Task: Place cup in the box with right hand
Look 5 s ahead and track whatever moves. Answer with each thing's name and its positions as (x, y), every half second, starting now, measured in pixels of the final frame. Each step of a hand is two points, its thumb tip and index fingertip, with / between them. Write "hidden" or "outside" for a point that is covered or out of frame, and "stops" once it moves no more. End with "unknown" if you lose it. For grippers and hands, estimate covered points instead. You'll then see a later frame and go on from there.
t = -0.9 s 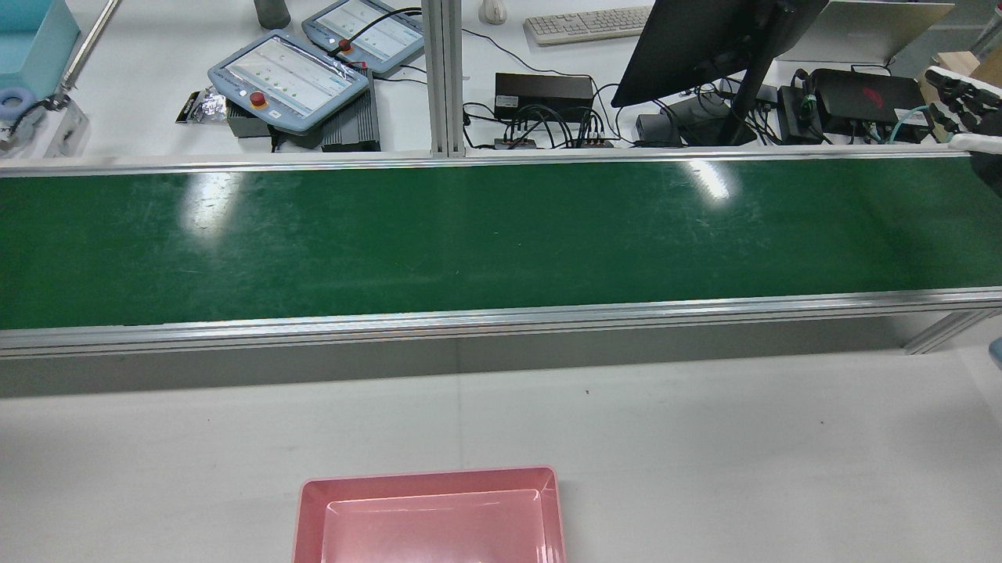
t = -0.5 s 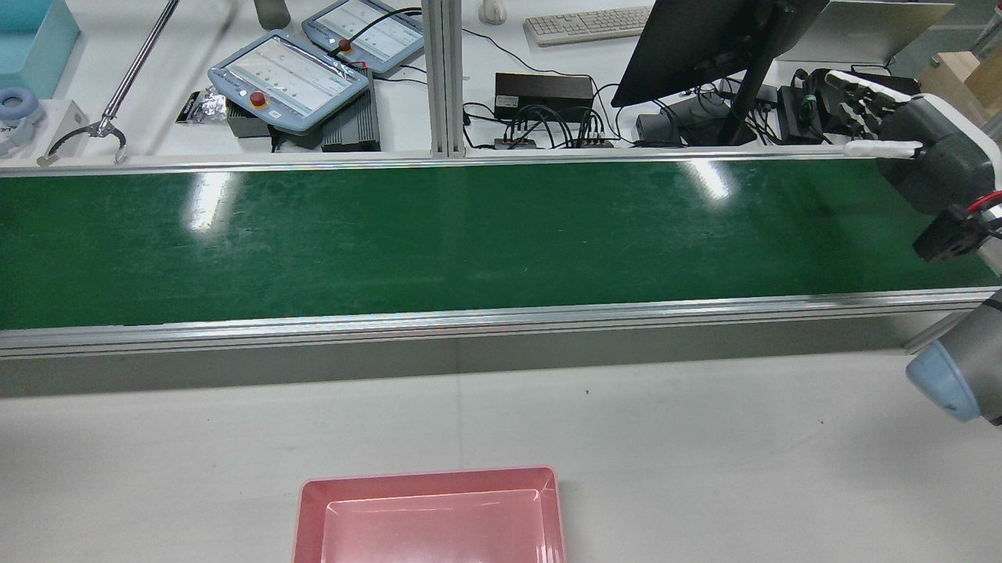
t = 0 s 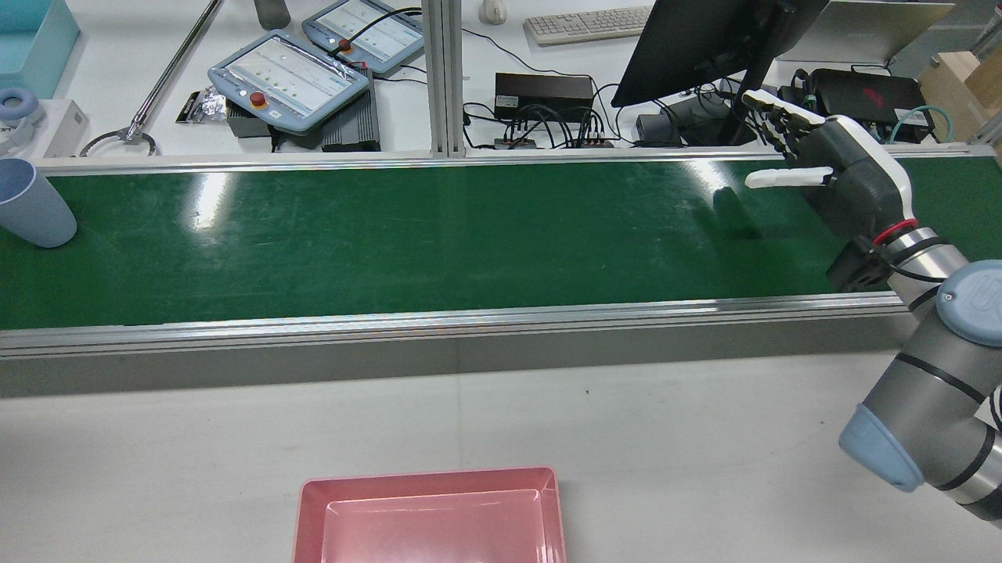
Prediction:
blue plastic cup: (28, 202) (117, 199) (211, 196) (305, 194) (396, 191) (482, 188) (569, 186) (644, 185) (709, 185) (732, 160) (673, 179)
five-fingered robot hand: (747, 181)/(745, 95) (709, 183)/(706, 97) (707, 190)/(705, 109) (704, 198)/(704, 121) (701, 204)/(701, 128) (697, 207)/(697, 131) (694, 211)/(693, 135) (692, 210)/(695, 143) (692, 203)/(704, 158) (697, 181)/(713, 134) (638, 219)/(632, 157)

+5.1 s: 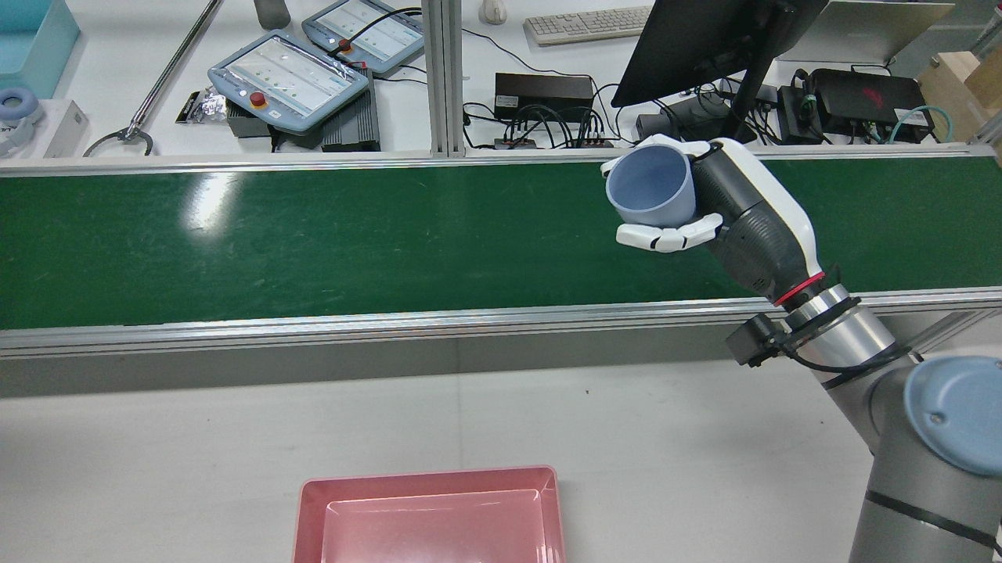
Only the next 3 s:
blue plastic cup: (653, 188) (594, 322) (536, 456) hidden hidden hidden hidden
five-fingered robot hand: (618, 235)/(604, 167) (569, 351)/(550, 243) (520, 468)/(495, 319) (481, 560)/(454, 374) (573, 414)/(539, 261) (762, 224)/(720, 117) (986, 156)/(946, 56)

